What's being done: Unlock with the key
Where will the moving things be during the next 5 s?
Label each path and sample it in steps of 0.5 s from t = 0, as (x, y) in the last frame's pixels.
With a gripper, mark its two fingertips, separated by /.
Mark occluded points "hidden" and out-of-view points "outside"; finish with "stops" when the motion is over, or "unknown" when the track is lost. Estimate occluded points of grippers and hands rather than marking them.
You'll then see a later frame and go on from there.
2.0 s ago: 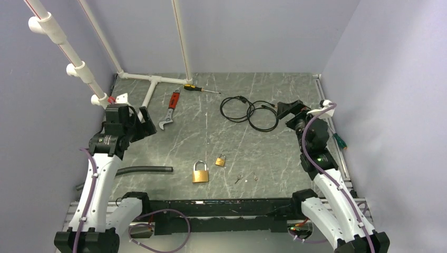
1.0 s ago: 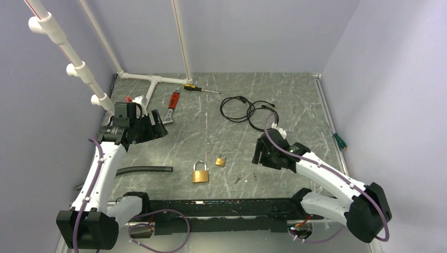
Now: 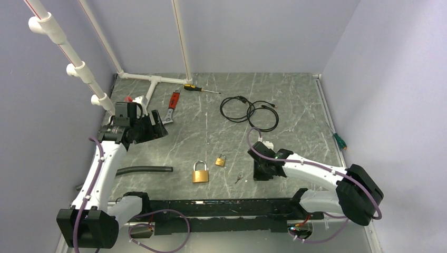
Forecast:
small silver key: hidden hidden (241, 147) (236, 146) (235, 146) (234, 147) (233, 147) (233, 134) (233, 133) (232, 132) (231, 129)
robot's left gripper: (151, 137)/(167, 133) (156, 135)/(171, 130) (200, 134)/(207, 132) (230, 141)/(234, 141) (234, 141)/(237, 142) (236, 143)/(237, 143) (235, 144)/(235, 144) (233, 128)/(233, 128) (234, 128)/(234, 128) (233, 126)/(233, 126) (229, 125)/(229, 125)
robot's right gripper: (255, 178)/(256, 178) (253, 171)/(254, 171) (243, 151)/(244, 151) (238, 149)/(238, 149) (237, 150)/(238, 150) (237, 152)/(237, 152) (234, 153)/(244, 150) (236, 149)/(243, 140) (235, 142)/(239, 134) (231, 137)/(233, 131) (237, 132)/(237, 127)

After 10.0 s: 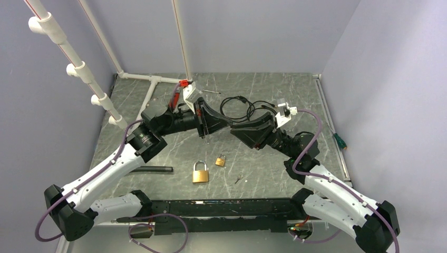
small silver key: (230, 125) (230, 125) (230, 125) (229, 125) (232, 126) (238, 128) (247, 133) (255, 138) (257, 140) stops
robot's left gripper: (232, 121)/(232, 121) (231, 119)/(231, 119) (231, 120)/(231, 120) (231, 119)/(231, 119) (231, 119)/(231, 119) (218, 117)/(230, 128) (213, 137)/(227, 142) (215, 155)/(228, 162) (214, 158)/(226, 165) (214, 158)/(224, 162) (216, 160)/(222, 161)
robot's right gripper: (231, 130)/(232, 126) (230, 129)/(231, 126) (230, 127)/(230, 127) (230, 128)/(230, 127) (230, 127)/(230, 127) (236, 127)/(236, 126) (253, 134)/(253, 134) (257, 141)/(257, 141) (259, 143)/(259, 143) stops

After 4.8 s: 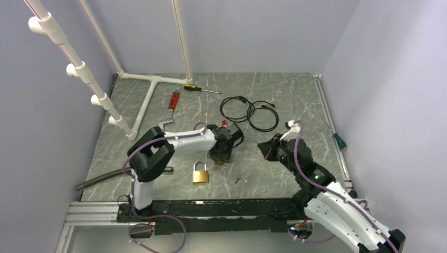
small silver key: (258, 142) (257, 143) (245, 143) (225, 144) (216, 135) (213, 133) (210, 133) (209, 131) stops
small brass padlock: (219, 161) (218, 160) (208, 128) (209, 124) (210, 123) (207, 122) stops
robot's left gripper: (215, 159)/(224, 162) (217, 159)/(221, 159) (207, 128)/(212, 127) (209, 124)/(213, 121) (211, 123)/(215, 120) (205, 122)/(210, 118) stops
robot's right gripper: (259, 144)/(260, 144) (259, 145)/(259, 145) (248, 142)/(248, 142) (227, 144)/(227, 144) (219, 135)/(219, 135) (214, 133)/(214, 133) (212, 133)/(212, 133) stops

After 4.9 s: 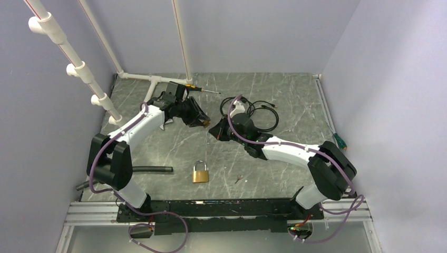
small silver key: (207, 129) (207, 127) (206, 126) (205, 124) (205, 123) (204, 122) (210, 119) (215, 118) (217, 122) (217, 126) (217, 126)
small brass padlock: (205, 122) (205, 121) (204, 121) (203, 120) (203, 119) (203, 118) (208, 116) (213, 115) (214, 119) (213, 123) (213, 123)
robot's left gripper: (205, 123)/(209, 120) (204, 123)/(208, 119) (203, 121)/(208, 118) (202, 119)/(207, 116) (201, 118)/(206, 115) (201, 118)/(206, 115) (208, 116)/(213, 113) (213, 115)/(218, 111) (213, 122)/(217, 118) stops
robot's right gripper: (210, 130)/(210, 130) (209, 130)/(209, 130) (208, 128)/(209, 128) (208, 126)/(208, 126) (207, 124)/(207, 124) (206, 123)/(207, 123) (213, 120)/(213, 120) (219, 117)/(219, 117) (218, 114)/(226, 113) (220, 127)/(224, 126) (217, 133)/(220, 133)

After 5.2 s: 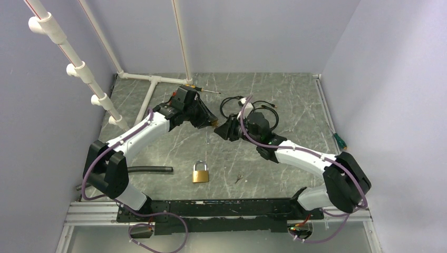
small silver key: (217, 126) (216, 126) (215, 126) (215, 126) (215, 126) (216, 122) (219, 116) (220, 115) stops
small brass padlock: (213, 123) (213, 123) (212, 123) (212, 123) (213, 123) (213, 119) (217, 114) (218, 111) (219, 109) stops
robot's left gripper: (212, 123)/(216, 119) (212, 122)/(216, 119) (212, 123)/(216, 120) (212, 124)/(216, 120) (212, 123)/(216, 119) (213, 119)/(216, 115) (216, 113)/(219, 110) (217, 107)/(220, 104) (219, 105)/(222, 103) (221, 103)/(223, 103) (222, 104)/(224, 106)
robot's right gripper: (215, 130)/(218, 129) (216, 129)/(218, 129) (215, 127)/(217, 126) (214, 127)/(217, 127) (215, 127)/(216, 127) (216, 121)/(217, 121) (220, 116)/(220, 116) (221, 111)/(221, 111) stops

